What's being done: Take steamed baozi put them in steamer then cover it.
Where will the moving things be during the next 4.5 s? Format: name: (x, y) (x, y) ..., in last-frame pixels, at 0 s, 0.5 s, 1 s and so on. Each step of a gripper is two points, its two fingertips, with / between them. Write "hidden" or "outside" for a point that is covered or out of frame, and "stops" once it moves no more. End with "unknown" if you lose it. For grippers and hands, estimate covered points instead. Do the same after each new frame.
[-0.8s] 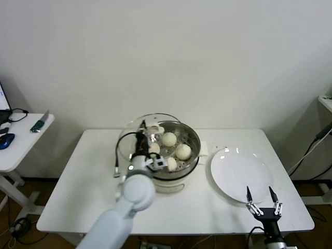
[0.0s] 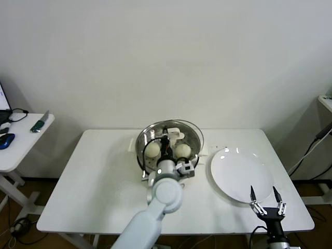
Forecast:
robot's left gripper: (165, 125)/(165, 127) (161, 128)/(161, 129) (164, 129)/(164, 130) (165, 130)/(165, 131) (165, 125)/(166, 133) (168, 125)/(170, 139) (157, 122)/(166, 138) (108, 125)/(131, 134) (85, 160)/(107, 160) (82, 179)/(103, 177)
robot's right gripper: (274, 187)/(251, 186) (274, 188)/(251, 186) (275, 187)/(252, 186) (274, 188)/(252, 186) (272, 187)/(250, 185) (271, 188)/(249, 187) (272, 188)/(250, 185) (270, 187)/(248, 185) (266, 187)/(245, 185) (265, 188)/(244, 186)

